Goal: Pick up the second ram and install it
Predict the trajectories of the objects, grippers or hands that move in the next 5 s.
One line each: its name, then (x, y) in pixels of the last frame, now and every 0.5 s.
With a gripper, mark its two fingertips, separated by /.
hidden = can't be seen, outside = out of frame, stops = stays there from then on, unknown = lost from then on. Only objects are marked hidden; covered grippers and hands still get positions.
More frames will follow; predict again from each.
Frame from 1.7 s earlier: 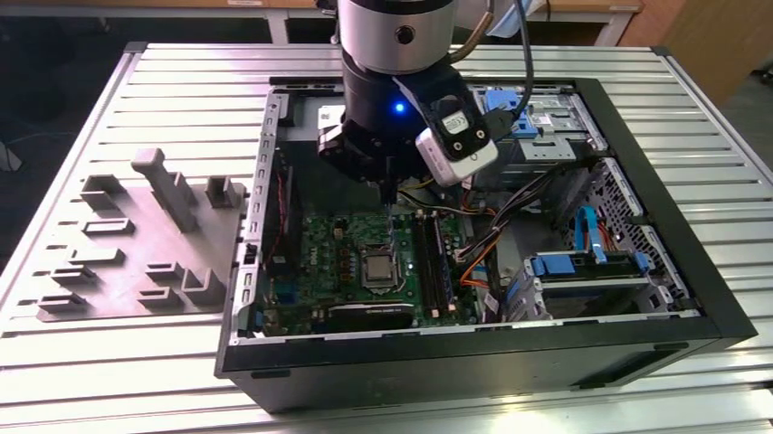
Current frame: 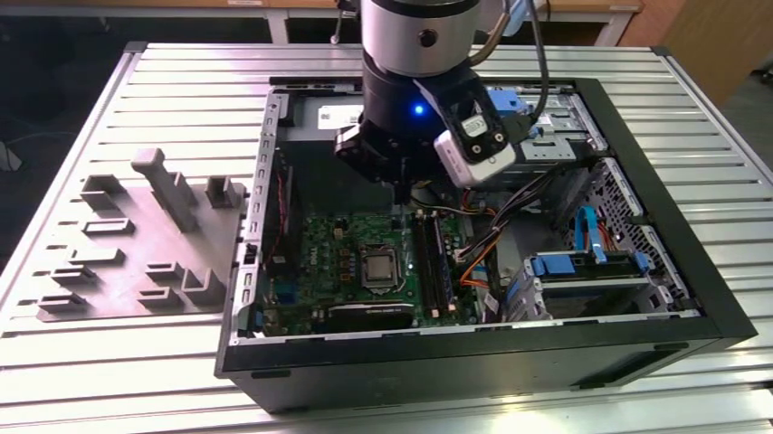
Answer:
RAM stick: (406, 235) (416, 236) (426, 237) (436, 238) (440, 240) (440, 244) (442, 248) (443, 253) (444, 258) (444, 264) (443, 267)
gripper: (398, 201)/(395, 201) (403, 200)/(400, 200) (418, 200)/(415, 200) (430, 200)/(427, 200) (430, 200)/(427, 200) (430, 205)/(427, 205) (430, 211)/(427, 211) (436, 214)/(433, 214) (436, 221)/(433, 221) (435, 227)/(432, 227) (434, 231)/(431, 231)

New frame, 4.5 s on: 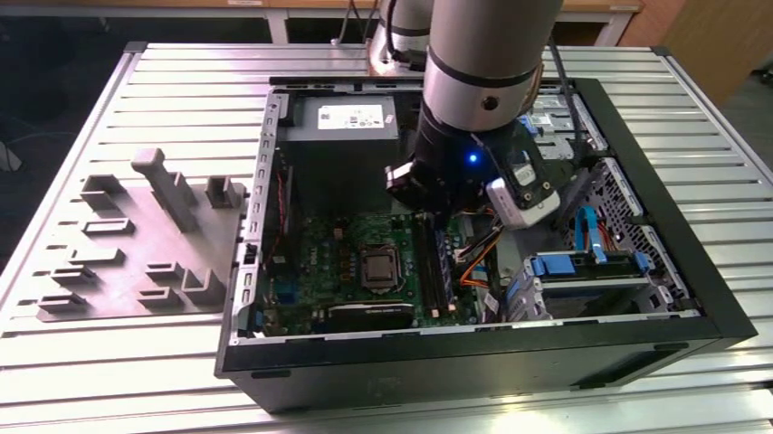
RAM stick: (444, 264) (443, 267) (442, 270) (438, 271) (436, 271) stops
gripper: (435, 227)/(432, 227) (434, 231)/(431, 231) (433, 235)/(430, 236) (432, 238)/(429, 238) (427, 242)/(424, 242) stops

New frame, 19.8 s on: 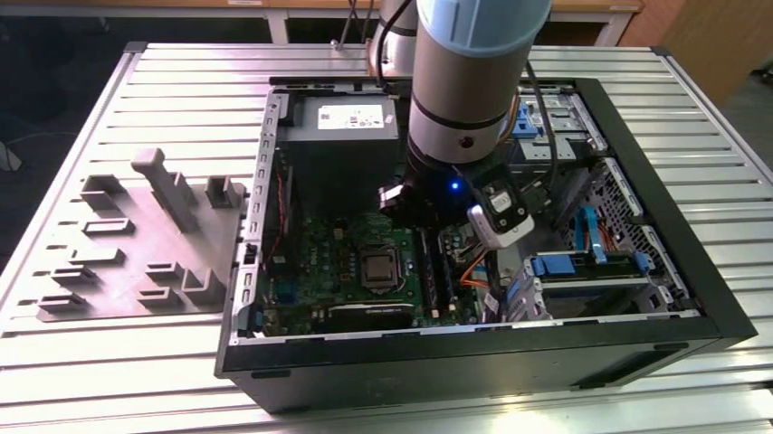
gripper: (426, 239)/(425, 239) (426, 238)/(426, 238) (426, 237)/(426, 237) (426, 237)/(426, 237) (426, 235)/(425, 235) (425, 230)/(424, 230) (423, 223)/(423, 223) stops

